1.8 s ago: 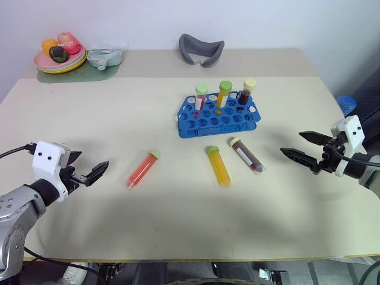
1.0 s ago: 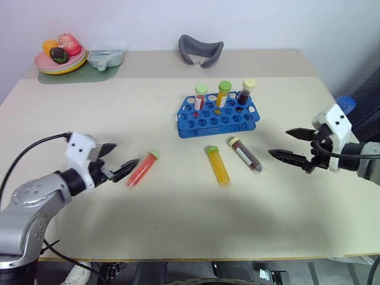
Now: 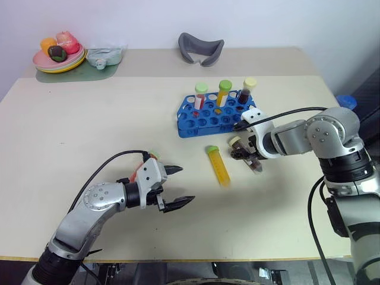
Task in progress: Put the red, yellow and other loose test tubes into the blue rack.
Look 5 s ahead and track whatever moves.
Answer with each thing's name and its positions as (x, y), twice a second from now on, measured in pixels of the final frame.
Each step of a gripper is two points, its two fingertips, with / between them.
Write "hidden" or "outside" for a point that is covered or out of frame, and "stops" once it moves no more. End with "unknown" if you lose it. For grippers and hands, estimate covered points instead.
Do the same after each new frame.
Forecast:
dark brown test tube with cream cap: (247, 156) (250, 132) (253, 109) (254, 97) (253, 101) (253, 102) (252, 105) (252, 108) (251, 109) (251, 109) hidden
yellow test tube with green cap: (218, 166) (218, 166) (218, 166) (218, 166) (218, 166) (218, 166) (218, 166) (218, 166) (220, 166) (222, 164) (221, 127)
left gripper: (183, 169)/(195, 197) (183, 158)/(198, 184) (184, 148)/(200, 172) (188, 138)/(206, 161) (194, 134)/(213, 157) (190, 135)/(209, 158) (180, 133)/(199, 155) (170, 132)/(189, 153) (163, 137)/(182, 158) (159, 146)/(176, 166) (161, 142)/(179, 163)
right gripper: (231, 154)/(249, 142) (238, 128)/(254, 120) (245, 102)/(259, 98) (248, 89)/(261, 87) (248, 93)/(261, 90) (245, 96)/(260, 94) (230, 120)/(247, 114) (214, 145)/(234, 134) (208, 154)/(227, 145) (208, 154)/(224, 150) (211, 116)/(227, 113)

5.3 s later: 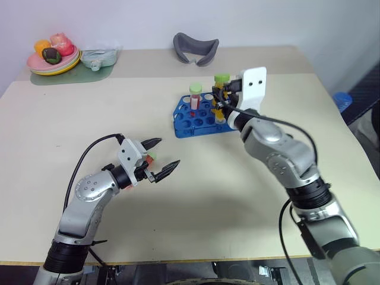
yellow test tube with green cap: (221, 98) (225, 97) (225, 102) (224, 106) (226, 113) stops
red test tube with light green cap: (143, 169) (143, 169) (143, 169) (143, 169) (143, 169) (143, 169) (142, 169) (135, 165) (147, 150) (182, 118) (206, 102)
left gripper: (162, 139)/(180, 160) (165, 138)/(184, 159) (167, 137)/(186, 157) (163, 134)/(183, 154) (147, 131)/(168, 148) (132, 150)/(150, 167) (134, 155)/(151, 171) (133, 156)/(144, 165) (146, 141)/(156, 149) (180, 109)/(192, 116) (204, 93)/(216, 99)
right gripper: (214, 87)/(229, 85) (219, 87)/(234, 86) (217, 91)/(236, 89) (215, 88)/(240, 84) (211, 89)/(240, 71) (193, 171)/(201, 137) (188, 181)/(194, 144) (185, 182)/(191, 146) (192, 176)/(201, 144) (210, 160)/(226, 140) (220, 151)/(241, 137)

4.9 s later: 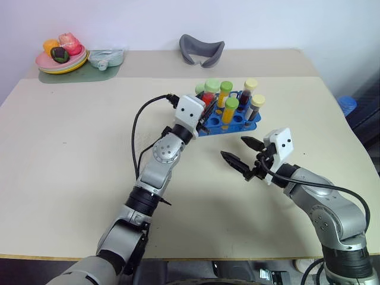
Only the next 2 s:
red test tube with light green cap: (206, 101) (207, 106) (206, 109) (203, 116) (203, 116)
left gripper: (204, 91)/(217, 97) (203, 100)/(216, 105) (202, 103)/(215, 109) (193, 97)/(218, 114) (112, 132)/(136, 146)
right gripper: (220, 151)/(240, 137) (221, 151)/(241, 137) (220, 150)/(240, 136) (224, 151)/(245, 136) (264, 160)/(283, 143)

